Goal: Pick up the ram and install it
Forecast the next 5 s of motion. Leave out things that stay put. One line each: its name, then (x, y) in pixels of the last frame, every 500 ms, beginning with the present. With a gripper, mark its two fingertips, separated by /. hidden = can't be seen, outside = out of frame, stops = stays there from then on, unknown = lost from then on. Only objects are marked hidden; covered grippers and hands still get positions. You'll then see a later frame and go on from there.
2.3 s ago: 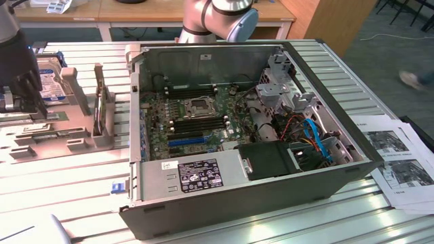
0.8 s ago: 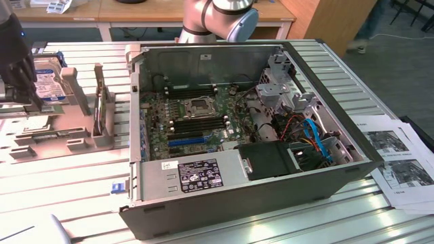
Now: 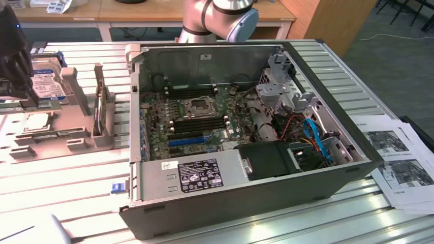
green RAM stick: (21, 107) (18, 104) (16, 101) (13, 97) (10, 93) (7, 89) (5, 86) (3, 81) (2, 77) (1, 73) (0, 69)
gripper: (53, 103)/(53, 104) (51, 100)/(51, 101) (49, 96)/(49, 97) (47, 93)/(47, 94) (45, 89)/(45, 90) (43, 85)/(42, 86) (41, 81)/(40, 82) (39, 77)/(38, 78) (36, 73)/(36, 74) (34, 69)/(34, 70) (31, 65)/(31, 65)

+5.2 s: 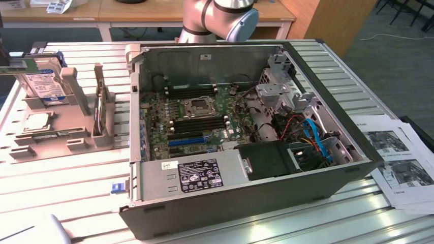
green RAM stick: (0, 67) (0, 67) (0, 66) (0, 66) (0, 66) (1, 66) (4, 65) (9, 65) (16, 65) (22, 65) (28, 65)
gripper: (31, 63)/(30, 64) (30, 61)/(29, 62) (30, 61)/(30, 62) (34, 61)/(33, 62) (37, 61)/(36, 62) (40, 61)/(40, 62) (44, 61)/(44, 62) (49, 61)/(49, 62) (55, 61)/(55, 62) (62, 61)/(62, 62) (68, 61)/(68, 62)

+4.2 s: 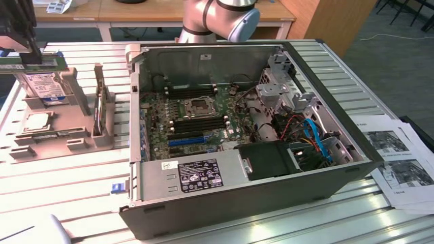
green RAM stick: (18, 65) (25, 65) (31, 65) (37, 64) (42, 64) (47, 64) (54, 64) (61, 63) (67, 63) (75, 63) (83, 63)
gripper: (58, 61)/(58, 62) (64, 61)/(64, 62) (71, 61)/(70, 62) (76, 61)/(76, 62) (81, 61)/(81, 62) (87, 61)/(86, 62) (93, 61)/(92, 62) (99, 61)/(99, 62) (105, 61)/(105, 62) (113, 61)/(113, 62) (120, 61)/(120, 62)

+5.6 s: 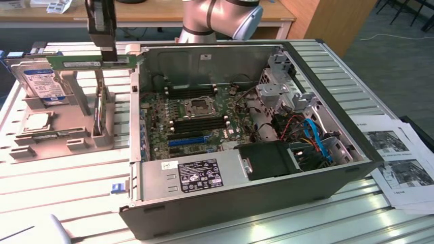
green RAM stick: (92, 62) (100, 62) (109, 62) (117, 62) (123, 61) (129, 61) (131, 61) (133, 61) (135, 61) stops
gripper: (129, 61)/(129, 62) (137, 61)/(137, 62) (144, 61)/(144, 62) (151, 61)/(151, 62) (158, 61)/(158, 62) (164, 61)/(164, 62) (169, 61)/(169, 62) stops

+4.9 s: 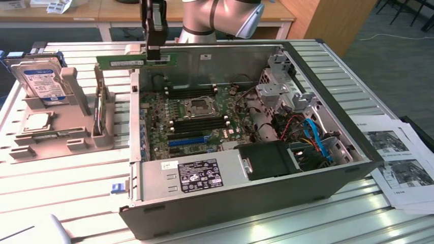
green RAM stick: (137, 62) (139, 62) (141, 62) (148, 61) (156, 60) (164, 60) (173, 60) (181, 60) (189, 59) (197, 59) (199, 60)
gripper: (172, 61)/(172, 62) (172, 61)/(172, 62) (174, 61)/(174, 62) (180, 61)/(181, 62) (188, 61)/(188, 62) (196, 61)/(196, 62) (205, 61)/(205, 62) (212, 61)/(213, 61) (220, 61)/(220, 61) (228, 60)/(228, 61) (231, 60)/(231, 61)

